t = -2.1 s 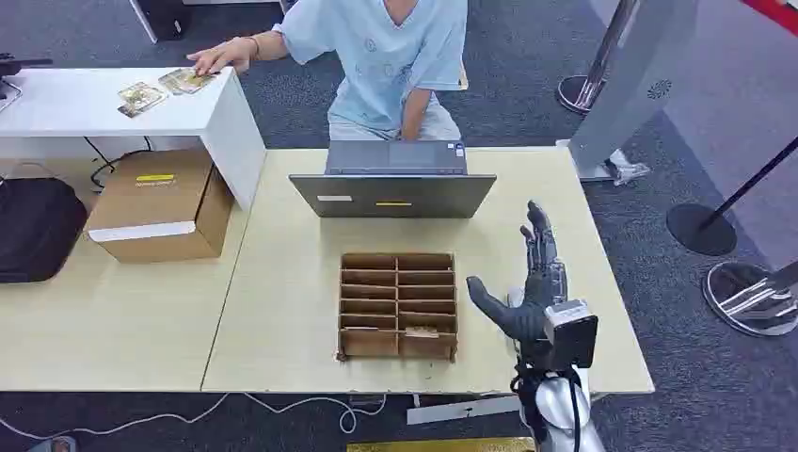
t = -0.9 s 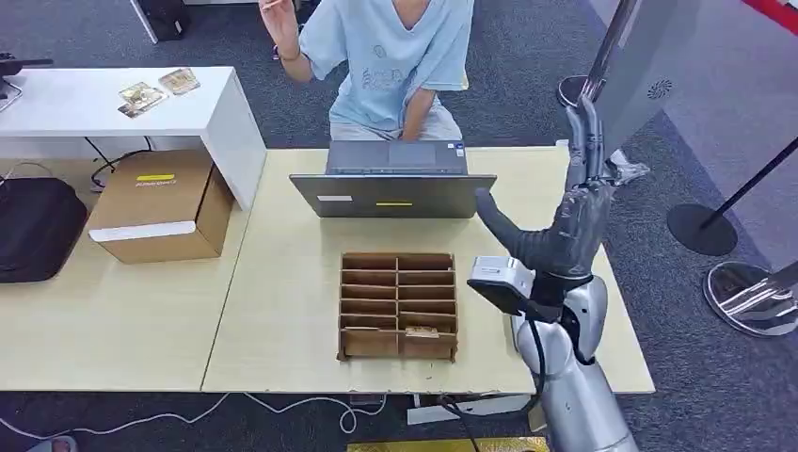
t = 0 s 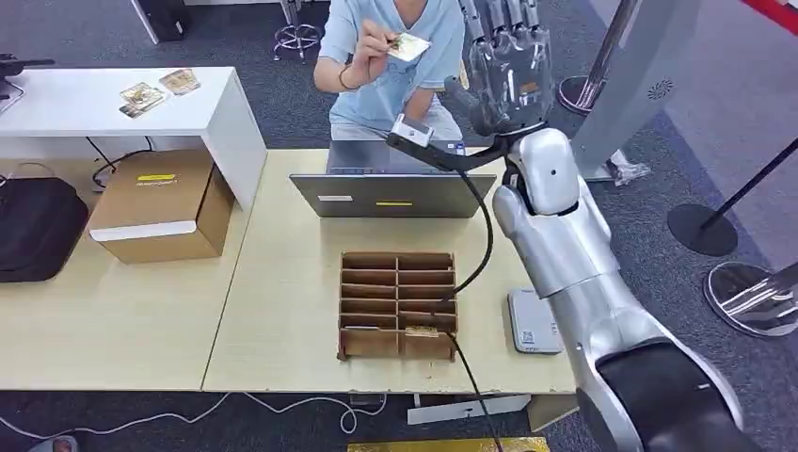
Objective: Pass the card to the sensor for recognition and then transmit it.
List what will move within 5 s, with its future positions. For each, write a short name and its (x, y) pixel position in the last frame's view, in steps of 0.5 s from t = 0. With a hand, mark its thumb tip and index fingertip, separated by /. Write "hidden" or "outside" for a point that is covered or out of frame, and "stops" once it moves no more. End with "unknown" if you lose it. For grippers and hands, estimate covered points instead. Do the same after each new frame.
gold patterned card: (407, 47) (431, 49) (454, 85) (465, 89) (469, 72) (473, 54) (489, 62) (523, 89) (585, 137) (597, 181) (587, 214)
robot hand: (449, 81)/(461, 0) (456, 79)/(446, 0) (464, 94)/(451, 26) (470, 91)/(458, 36) (474, 75)/(467, 35) (477, 60)/(476, 34) (495, 69)/(507, 53) (532, 99)/(558, 86) (589, 150)/(611, 140) (600, 195)/(623, 191) (590, 228)/(616, 226)
human hand: (390, 47)/(394, 36) (414, 51)/(416, 39) (437, 82)/(444, 73) (437, 96)/(445, 92) (422, 99)/(428, 99) (407, 101)/(411, 107) (402, 117)/(403, 125) (402, 137)/(401, 146) stops

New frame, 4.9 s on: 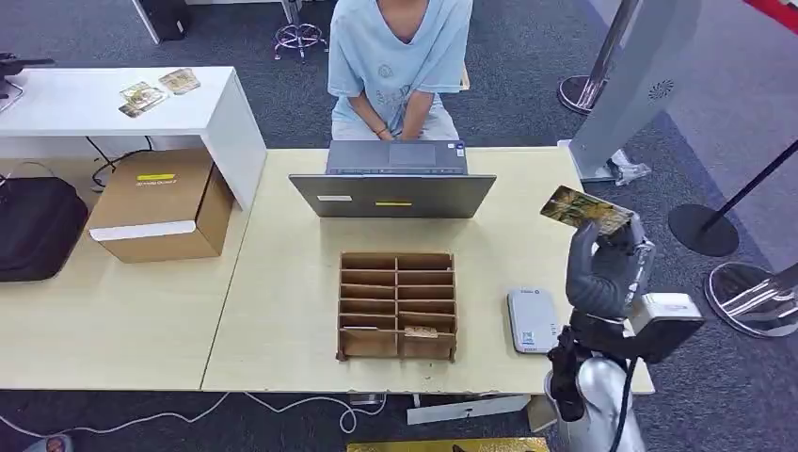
gold patterned card: (587, 211) (588, 227) (601, 235) (575, 238) (594, 238) (577, 222) (560, 206) (569, 164) (593, 137) (630, 142) (667, 147)
robot hand: (590, 225)/(617, 224) (591, 240)/(614, 237) (603, 247)/(622, 245) (579, 253)/(581, 241) (596, 252)/(600, 240) (578, 232)/(579, 218) (560, 211)/(559, 195) (571, 167)/(576, 149) (598, 138)/(605, 118) (638, 139)/(641, 120) (678, 140)/(677, 122)

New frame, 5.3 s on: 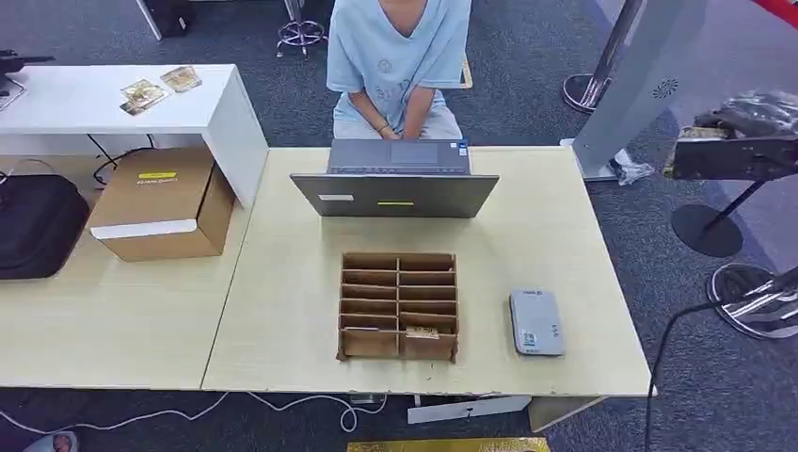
gold patterned card: (690, 150) (624, 178) (558, 206) (544, 214) (570, 222) (569, 250) (575, 282) (589, 309) (594, 316) (580, 314) (566, 312)
robot hand: (702, 141)/(698, 124) (632, 167)/(625, 152) (562, 193)/(552, 180) (547, 201)/(536, 187) (572, 210)/(562, 196) (572, 238)/(562, 226) (578, 270)/(568, 259) (593, 297)/(583, 287) (597, 303)/(587, 293) (583, 302)/(573, 291) (570, 299)/(560, 288)

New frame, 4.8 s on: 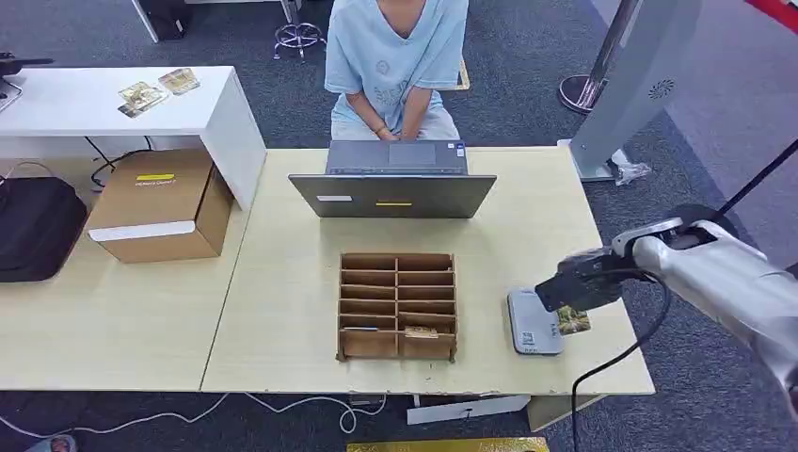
gold patterned card: (570, 312) (561, 311) (552, 314) (544, 323) (543, 333) (537, 333) (552, 325) (567, 296) (559, 237) (545, 176) (532, 145)
robot hand: (574, 300)/(564, 288) (565, 298)/(555, 287) (555, 301)/(545, 290) (547, 311)/(537, 300) (547, 321)/(537, 311) (543, 321)/(533, 311) (559, 313)/(550, 302) (574, 287)/(570, 273) (567, 236)/(564, 218) (552, 181)/(557, 161) (539, 152)/(548, 134)

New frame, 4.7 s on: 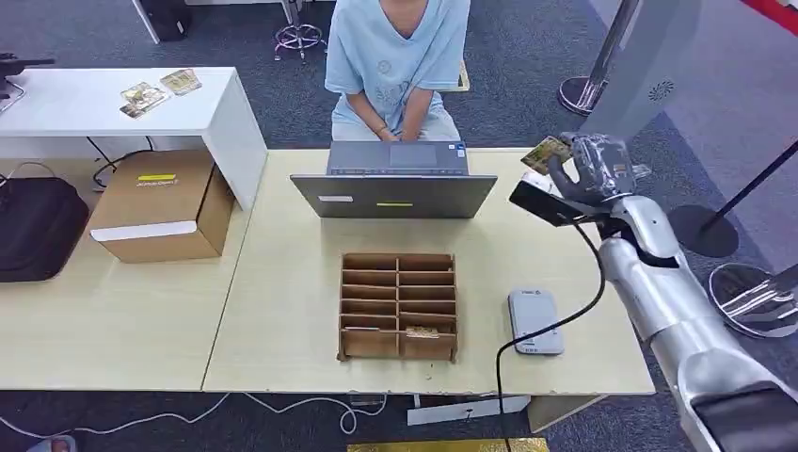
gold patterned card: (547, 155) (522, 139) (471, 119) (408, 96) (407, 104) (403, 106) (313, 92) (224, 78) (190, 73) stops
robot hand: (554, 161)/(562, 142) (529, 146)/(539, 128) (479, 126)/(487, 108) (415, 104)/(421, 84) (415, 114)/(420, 92) (425, 114)/(409, 55) (529, 156)/(514, 118) (633, 198)/(620, 181) (580, 288)/(588, 250) (454, 375)/(484, 300) (450, 353)/(463, 282)
human hand: (399, 137)/(399, 146) (412, 135)/(409, 143) (404, 120)/(398, 135) (385, 99)/(375, 124) (393, 106)/(399, 117) (388, 105)/(395, 117) (313, 87)/(312, 93) (238, 69)/(229, 68) (273, 90)/(263, 91) (364, 128)/(358, 137) (378, 135)/(373, 144)

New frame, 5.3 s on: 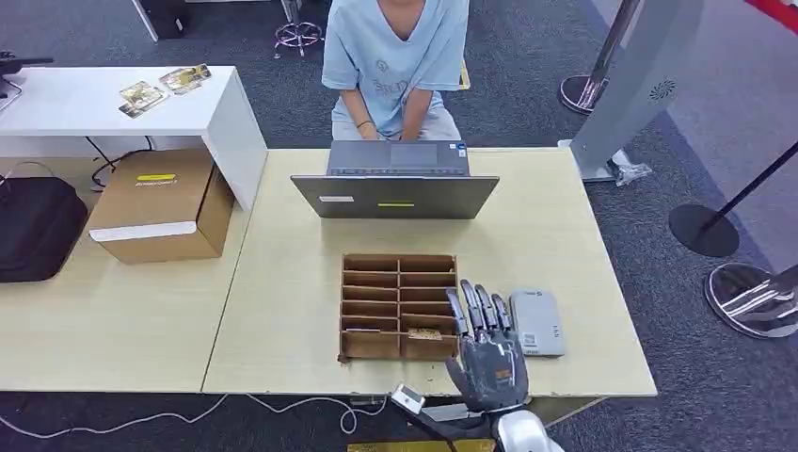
robot hand: (449, 361)/(450, 291) (451, 372)/(448, 305) (446, 371)/(443, 306) (441, 368)/(438, 302) (440, 362)/(439, 312) (446, 355)/(443, 330) (454, 354)/(450, 337) (459, 354)/(458, 336) (464, 354)/(464, 332) (464, 355)/(465, 319) (454, 355)/(456, 308)

